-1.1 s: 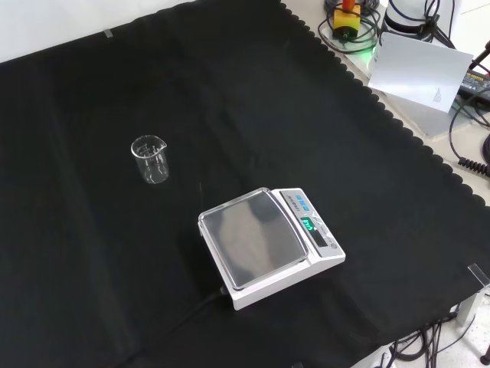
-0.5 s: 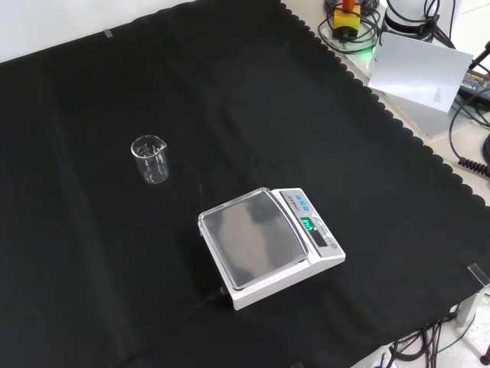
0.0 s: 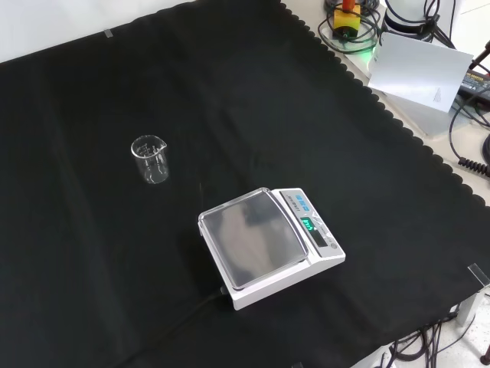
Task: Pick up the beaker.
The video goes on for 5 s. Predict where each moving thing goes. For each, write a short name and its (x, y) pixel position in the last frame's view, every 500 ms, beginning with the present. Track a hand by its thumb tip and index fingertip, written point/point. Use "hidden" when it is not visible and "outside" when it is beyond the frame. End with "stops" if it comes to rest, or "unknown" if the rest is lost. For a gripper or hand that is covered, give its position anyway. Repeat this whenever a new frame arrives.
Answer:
five-fingered robot hand: outside (245, 38)/(166, 18) (218, 59)/(140, 41) (184, 96)/(110, 83) (174, 121)/(102, 112) (174, 138)/(104, 132) (171, 157)/(103, 152) (168, 165)/(103, 161) (170, 168)/(109, 165) (173, 168)/(125, 166) (171, 166)/(131, 159)

